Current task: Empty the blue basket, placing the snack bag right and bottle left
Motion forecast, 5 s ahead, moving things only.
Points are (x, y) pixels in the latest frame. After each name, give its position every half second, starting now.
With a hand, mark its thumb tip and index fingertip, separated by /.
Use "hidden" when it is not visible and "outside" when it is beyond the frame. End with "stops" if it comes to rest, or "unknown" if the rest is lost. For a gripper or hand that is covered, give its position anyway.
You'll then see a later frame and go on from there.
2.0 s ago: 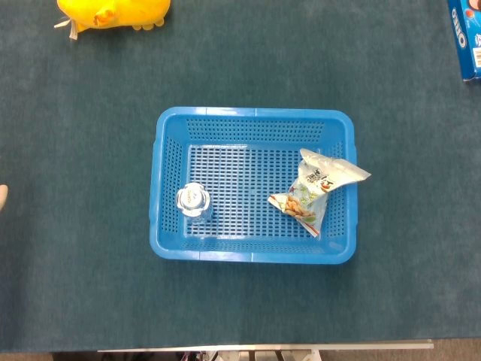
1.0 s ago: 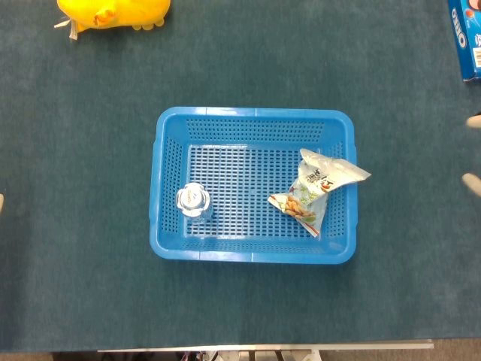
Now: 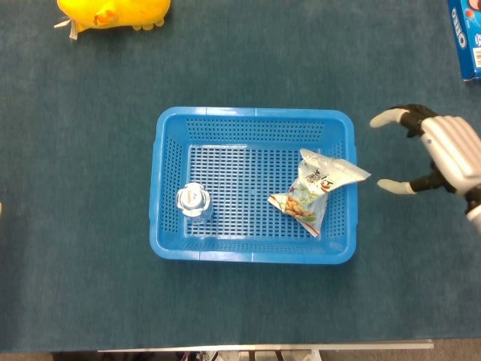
white snack bag: (313, 189) (313, 189) (313, 189) (313, 189) (312, 189) (311, 185) (312, 175) (319, 148) (363, 127) (401, 161) (420, 180)
left robot hand: (0, 205)/(0, 173) (5, 205)/(0, 176) (8, 207)/(1, 178) (5, 210)/(0, 180) (2, 212)/(0, 181) (1, 214)/(0, 182) (1, 214)/(0, 183) (2, 212)/(0, 181) (9, 207)/(4, 177) (24, 204)/(19, 176) (31, 202)/(26, 173)
right robot hand: (380, 183)/(372, 124) (352, 190)/(337, 136) (348, 194)/(333, 144) (339, 193)/(324, 149) (334, 188)/(320, 154) (331, 179)/(320, 153) (331, 169)/(324, 147) (339, 150)/(332, 126) (393, 135)/(384, 104) (433, 172)/(423, 134) (444, 207)/(432, 136)

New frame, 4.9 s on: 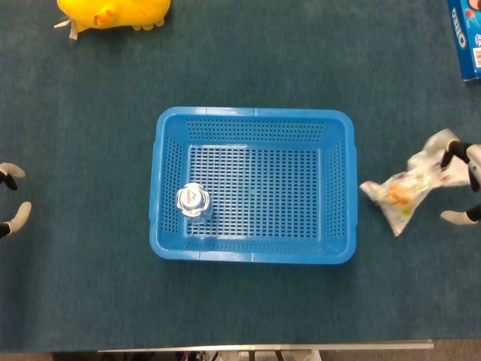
white snack bag: (418, 181) (426, 175) stops
left robot hand: (28, 204)/(23, 174) (43, 194)/(39, 165) (102, 215)/(106, 155) (152, 235)/(169, 166) (187, 238)/(216, 177) (199, 232)/(230, 180) (199, 227)/(224, 186) (197, 224)/(216, 190) (197, 223)/(210, 193) (199, 223)/(209, 195) (203, 215)/(214, 186)
right robot hand: (443, 215)/(427, 149) (447, 172)/(450, 83) (469, 147)/(472, 69) (479, 132)/(479, 61) outside outside outside (474, 149)/(479, 79) stops

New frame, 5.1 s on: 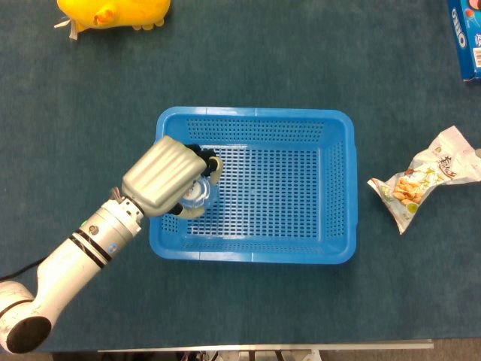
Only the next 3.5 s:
clear plastic water bottle: (197, 193) (163, 153) (117, 132) (86, 151) (94, 172) (99, 175) stops
left robot hand: (203, 211)/(214, 182) (177, 173)/(185, 142) (132, 149)/(135, 117) (104, 167)/(101, 138) (92, 181)/(95, 147) (86, 150)/(87, 106) (74, 158)/(71, 118) (51, 187)/(42, 154)
right robot hand: (476, 152)/(479, 81) (478, 153)/(479, 82) (473, 157)/(479, 83) (469, 159)/(477, 86) (467, 160)/(473, 88) outside outside outside

